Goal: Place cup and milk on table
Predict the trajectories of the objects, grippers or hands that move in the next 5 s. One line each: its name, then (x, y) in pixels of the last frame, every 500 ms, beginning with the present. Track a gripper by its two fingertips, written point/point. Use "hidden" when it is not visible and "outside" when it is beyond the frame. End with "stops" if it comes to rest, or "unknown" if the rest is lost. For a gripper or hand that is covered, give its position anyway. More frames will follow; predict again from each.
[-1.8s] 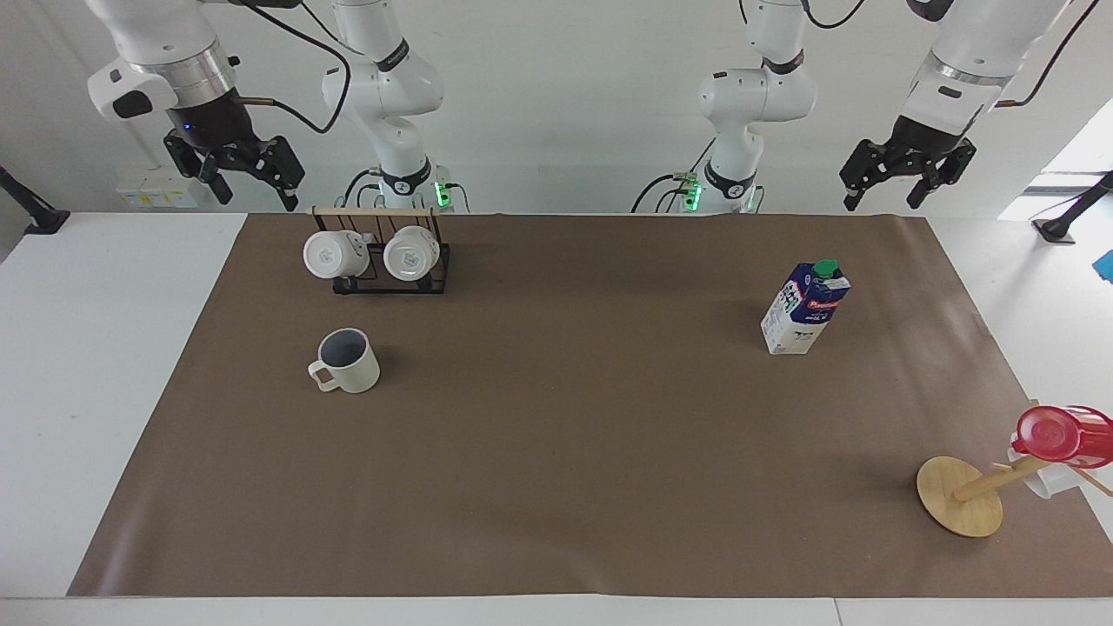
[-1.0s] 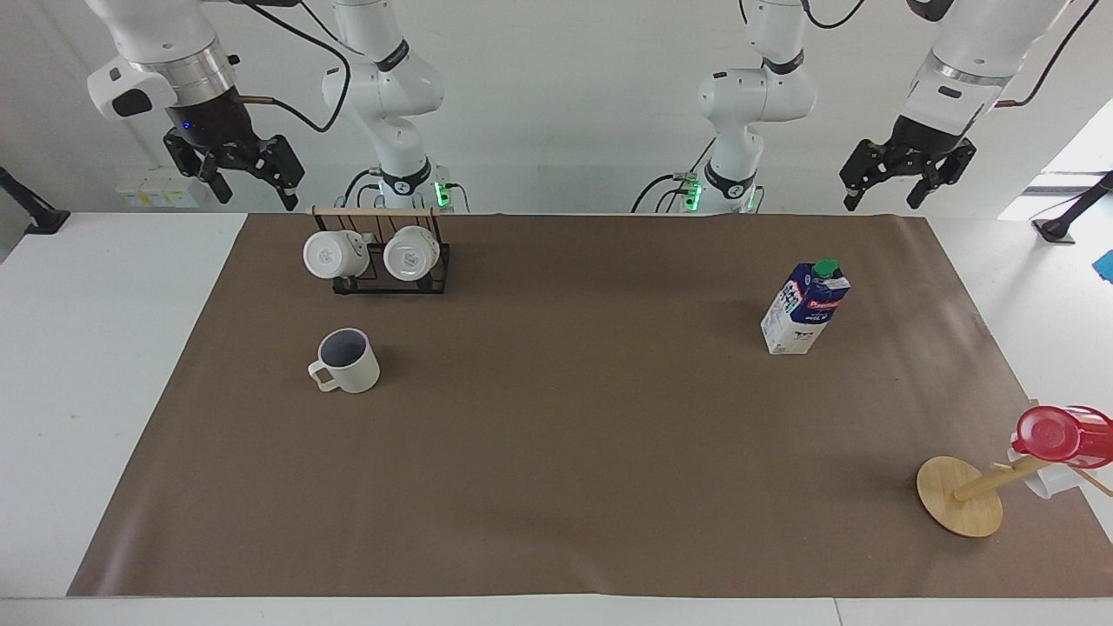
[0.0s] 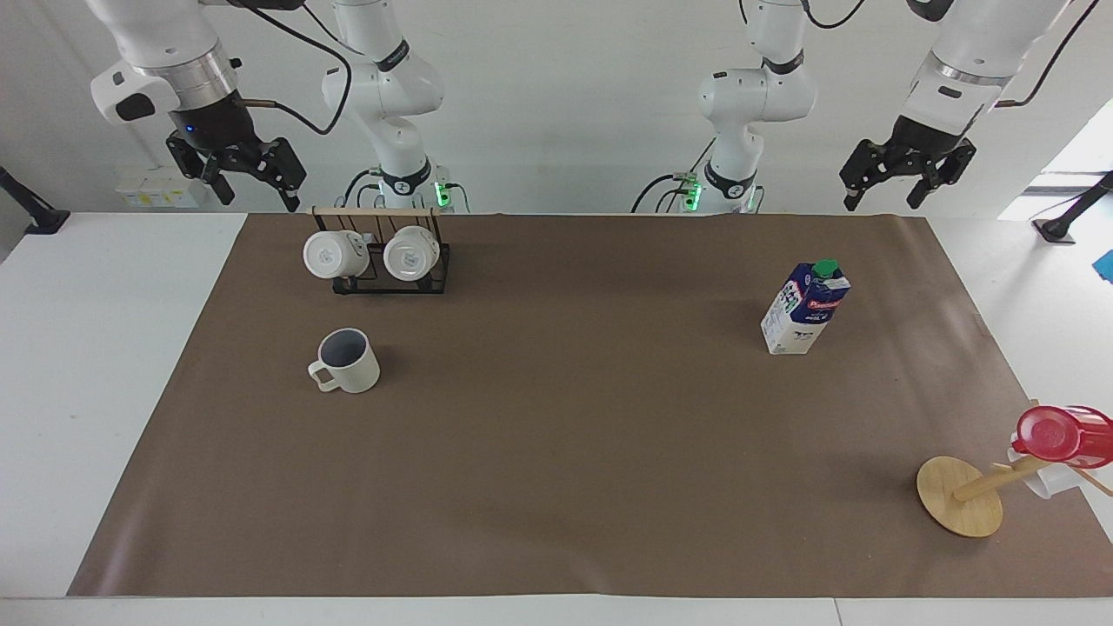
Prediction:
white mug with dark interior: (346, 360) (346, 360) (346, 360) (346, 360) (346, 360) (346, 360) (343, 364) (353, 366) (414, 347) (495, 334) (539, 338)
robot's right gripper: (230, 200)/(292, 207) (239, 208)/(299, 216) (294, 261)/(350, 268) (330, 322)/(381, 328) (342, 346)/(390, 350) (350, 360)/(390, 361) (369, 364)/(371, 364) (367, 365)/(369, 365) (444, 342)/(446, 342) (519, 331)/(522, 331) (562, 336)/(564, 336)

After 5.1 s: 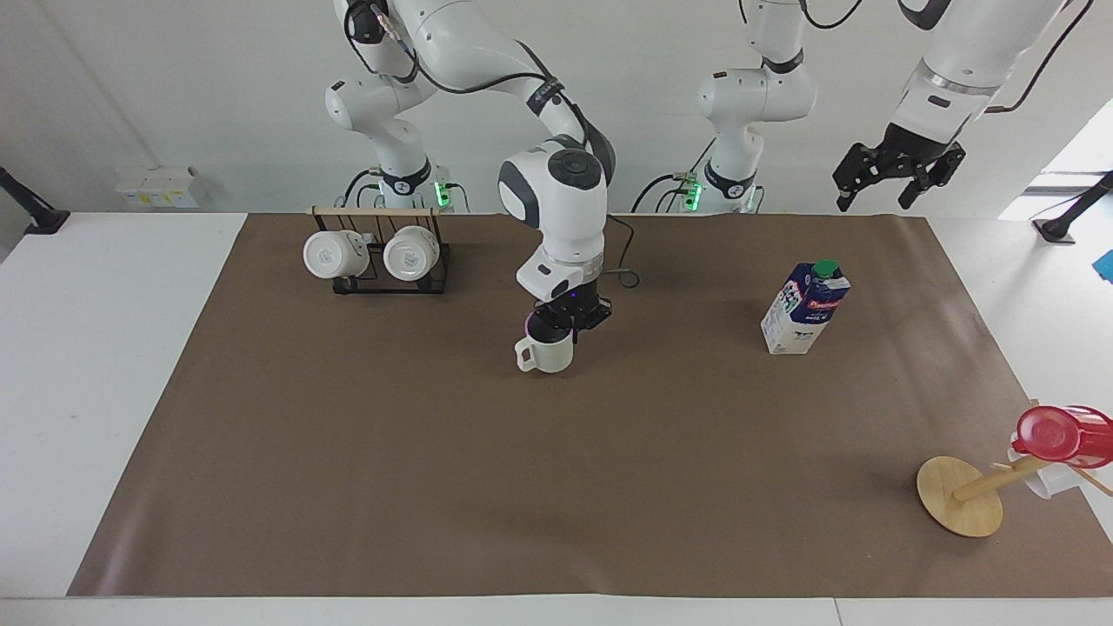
blue and white milk carton: (803, 309) (803, 309) (803, 309) (803, 309) (803, 309) (803, 309) (803, 309) (803, 309) (806, 309) (803, 309) (771, 305)
robot's left gripper: (846, 207)/(903, 204) (834, 231)/(889, 228) (819, 255)/(870, 252) (807, 269)/(858, 267) (796, 280)/(846, 281) (796, 285)/(848, 287) (795, 286)/(847, 288) (798, 289)/(842, 291) (805, 292)/(834, 293) (811, 288)/(839, 289) (776, 284)/(803, 284)
robot's right gripper: (569, 340)/(571, 340) (580, 340)/(582, 340) (582, 344)/(584, 343) (582, 346)/(584, 346) (568, 346)/(598, 342) (551, 331)/(602, 325) (468, 294)/(524, 295) (339, 291)/(394, 298) (253, 259)/(308, 268) (216, 209)/(276, 217) (225, 202)/(286, 209)

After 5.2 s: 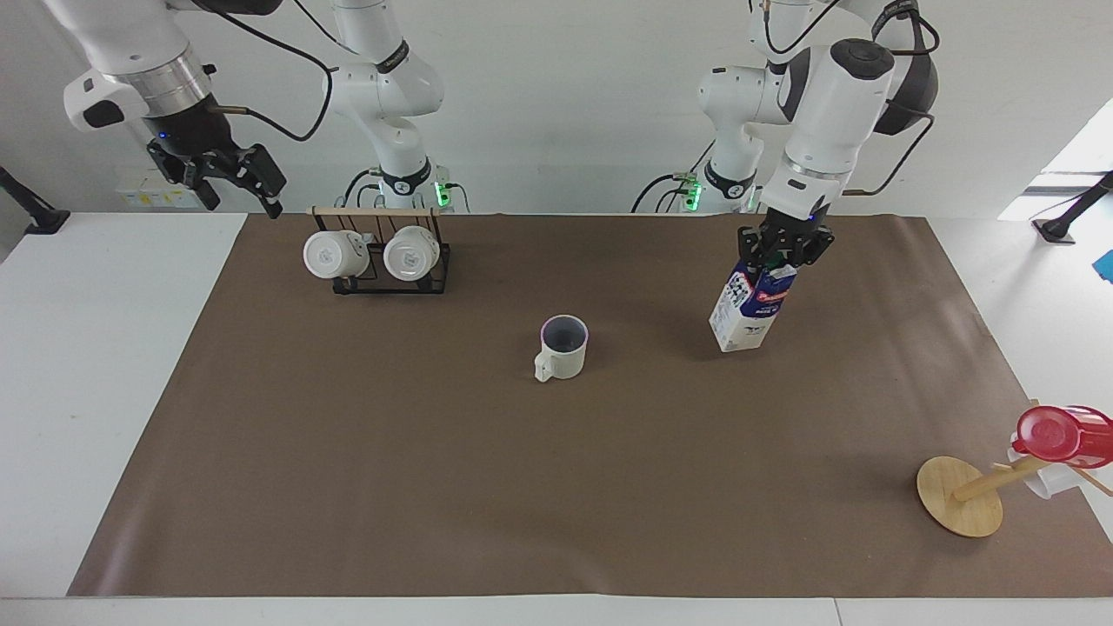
blue and white milk carton: (751, 303) (700, 308) (672, 322) (652, 336) (643, 336) stops
robot's left gripper: (753, 282)/(780, 281) (699, 287)/(726, 285) (673, 306)/(699, 303) (647, 317)/(675, 315) (639, 318)/(666, 316) (635, 321)/(669, 317) (625, 317)/(676, 313) (638, 297)/(691, 291) (718, 264)/(777, 261) (807, 248)/(868, 243) (831, 243)/(891, 241)

